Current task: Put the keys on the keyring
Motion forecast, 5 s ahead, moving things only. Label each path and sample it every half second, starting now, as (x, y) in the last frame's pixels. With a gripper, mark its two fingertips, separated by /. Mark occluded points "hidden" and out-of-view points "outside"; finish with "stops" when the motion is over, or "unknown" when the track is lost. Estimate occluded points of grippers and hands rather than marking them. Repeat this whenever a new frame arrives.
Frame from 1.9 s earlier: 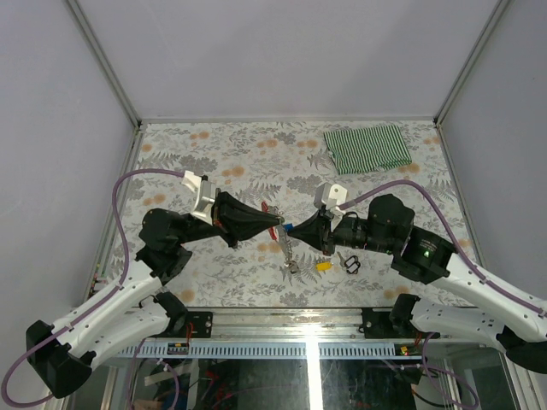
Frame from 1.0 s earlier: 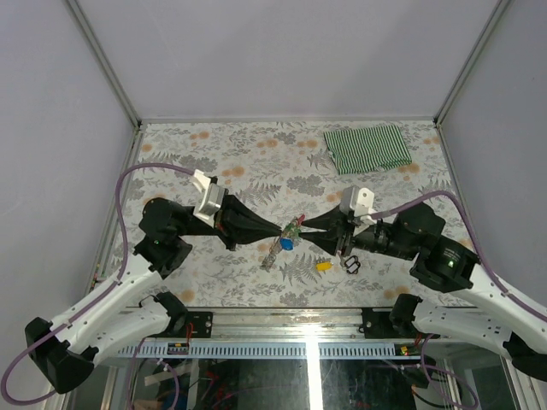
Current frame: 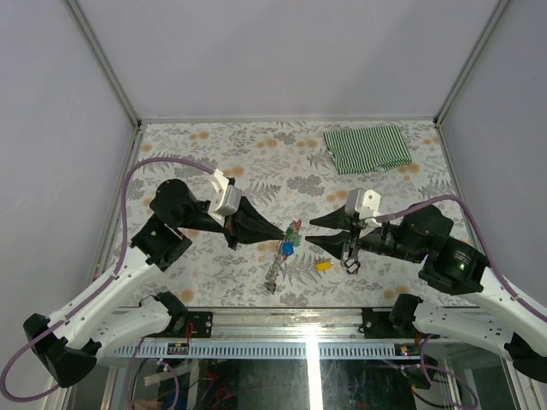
metal keyring holder with red handle: (281, 253) (280, 221) (279, 216) (277, 213) (275, 210) stops
key with blue tag: (287, 248) (284, 220) (281, 210) (280, 206) (279, 202) stops
key with green tag: (293, 237) (288, 209) (284, 199) (281, 194) (278, 189) stops
robot's left gripper: (285, 234)/(285, 234) (280, 206)/(280, 206) (279, 198)/(279, 198) (275, 190)/(275, 190) stops
robot's right gripper: (306, 236)/(310, 221) (304, 231)/(310, 217) (295, 236)/(299, 225) (285, 248)/(287, 238) (280, 252)/(283, 240) (277, 250)/(280, 238) (275, 248)/(278, 235) (275, 244)/(278, 232) (274, 241)/(278, 229) (271, 242)/(274, 232) (271, 243)/(274, 232)

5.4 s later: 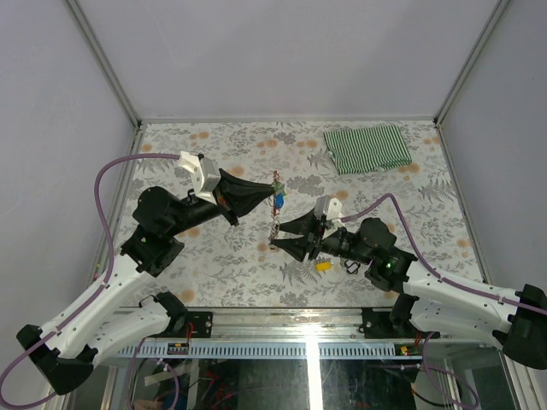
metal keyring holder with red handle: (275, 208) (274, 208) (274, 207) (270, 215) (275, 248) (272, 235) (282, 241) (288, 244) (289, 249) (283, 250) (280, 251)
key with blue tag: (279, 202) (279, 201) (279, 201) (279, 201) (315, 271) (267, 265) (293, 270) (312, 273) (318, 274) (299, 276) hidden
key with green tag: (279, 188) (279, 188) (280, 188) (255, 207) (292, 296) (272, 260) (282, 269) (306, 275) (313, 277) (290, 274) (285, 274)
robot's left gripper: (275, 187)/(275, 187) (275, 187)/(275, 187) (275, 187)/(275, 187) (268, 183)/(270, 187) (261, 185)/(265, 192) (265, 206)/(268, 215) (270, 221)/(271, 228) (276, 229)/(276, 239) (279, 229)/(278, 241) (283, 229)/(282, 242) (285, 231)/(284, 239)
robot's right gripper: (272, 240)/(276, 226) (270, 238)/(273, 229) (270, 234)/(271, 234) (271, 230)/(271, 230) (277, 222)/(277, 222) (287, 225)/(287, 225) (288, 231)/(288, 231) (286, 231)/(286, 231) stops

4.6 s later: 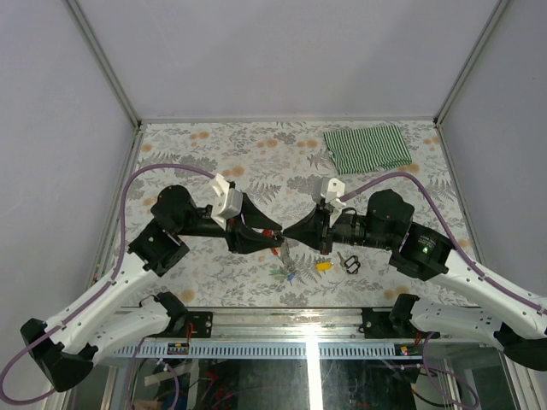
metal keyring holder with red handle: (280, 249) (280, 251) (279, 247) (279, 251) (282, 248) (284, 247) (284, 238) (284, 229) (284, 216) (284, 206) (283, 205)
key with blue tag: (291, 277) hidden hidden (301, 279) hidden hidden hidden (306, 259) (306, 250) (305, 243) (303, 243)
key with green tag: (280, 272) (286, 275) (291, 266) (295, 283) (298, 263) (301, 261) (298, 261) (296, 261) (297, 251) (298, 242) (295, 243)
robot's left gripper: (284, 230)/(283, 242) (285, 233)/(285, 236) (285, 233)/(285, 233) (280, 231)/(280, 231) (283, 233)/(283, 233) (282, 232)/(282, 237) (268, 217)/(269, 246) (258, 206)/(265, 232) (261, 192)/(271, 213) (268, 189)/(280, 210) (274, 186)/(285, 203)
robot's right gripper: (284, 232)/(284, 232) (283, 232)/(283, 232) (285, 231)/(285, 228) (291, 236)/(293, 226) (285, 239)/(286, 229) (282, 235)/(282, 235) (292, 234)/(292, 234) (294, 215)/(294, 215) (292, 201)/(292, 201) (291, 191)/(291, 191) (289, 191)/(289, 191)

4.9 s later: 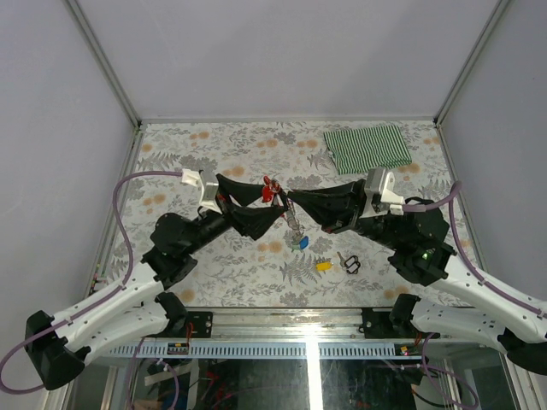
metal keyring holder with red handle: (283, 206) (280, 202) (281, 220) (282, 228) (283, 225) (280, 219) (277, 212) (274, 208) (273, 206) stops
key with blue tag: (303, 243) (297, 238) (294, 257) (291, 266) (287, 265) (281, 258) (274, 250) (273, 245) stops
key with green tag: (296, 244) (291, 238) (288, 257) (286, 264) (282, 263) (274, 259) (265, 251) (262, 247) stops
robot's left gripper: (273, 187)/(285, 205) (279, 187)/(284, 193) (284, 200)/(288, 209) (285, 212)/(288, 222) (283, 211)/(286, 221) (276, 204)/(281, 213) (269, 197)/(274, 206) (265, 192)/(272, 201) (264, 191)/(270, 199) stops
robot's right gripper: (289, 191)/(289, 191) (288, 193)/(288, 193) (289, 214)/(289, 214) (294, 226)/(294, 226) (300, 224)/(300, 224) (302, 215)/(302, 215) (303, 205)/(303, 205) (306, 198)/(306, 198) (305, 195)/(305, 195) stops

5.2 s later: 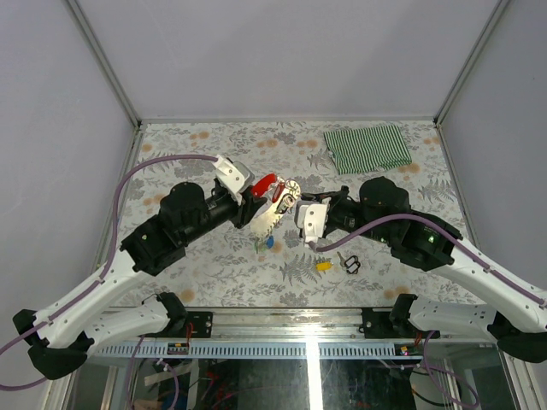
metal keyring holder with red handle: (271, 205) (268, 205) (266, 204) (281, 192) (301, 178) (309, 177) (296, 196) (296, 194) (298, 200) (300, 206) (303, 202)
key with blue tag: (270, 243) (268, 241) (268, 240) hidden hidden hidden (287, 202) (290, 233) hidden hidden hidden
key with green tag: (258, 245) (256, 244) (254, 244) hidden hidden hidden (289, 205) (286, 229) hidden hidden hidden
robot's left gripper: (260, 190)/(267, 197) (259, 191)/(266, 198) (259, 190)/(266, 197) (266, 192)/(268, 194) (258, 185)/(270, 201) (265, 170)/(279, 198) (285, 167)/(296, 200) (299, 170)/(308, 202) (303, 169)/(311, 200) (309, 172)/(314, 197) (310, 180)/(313, 192)
robot's right gripper: (302, 195)/(302, 195) (300, 196)/(300, 196) (302, 192)/(302, 192) (305, 178)/(305, 178) (313, 166)/(313, 166) (312, 175)/(312, 175) (312, 181)/(312, 181) (311, 184)/(311, 184) stops

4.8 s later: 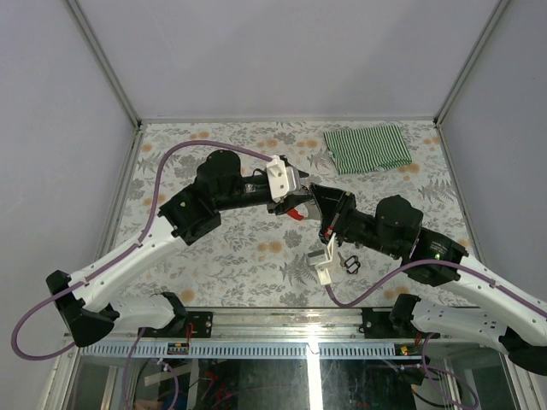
metal keyring holder with red handle: (303, 203) (303, 199) (301, 195) (291, 190) (282, 186) (272, 181) (272, 181) (273, 181) (273, 180) hidden hidden
robot's left gripper: (310, 177)/(314, 194) (310, 183)/(312, 190) (309, 185)/(311, 190) (304, 179)/(305, 182) (289, 181)/(290, 184) (278, 177)/(279, 181) (277, 182)/(278, 185) (280, 183)/(281, 187) (280, 184)/(282, 187) (280, 183)/(281, 187) (278, 177)/(282, 185)
robot's right gripper: (310, 187)/(310, 187) (310, 187)/(310, 187) (311, 187)/(311, 187) (316, 189)/(314, 184) (328, 175)/(334, 166) (293, 177)/(303, 172) (288, 173)/(297, 172) (279, 180)/(286, 180) (280, 182)/(283, 182) (282, 182)/(282, 182) (280, 179)/(280, 179)

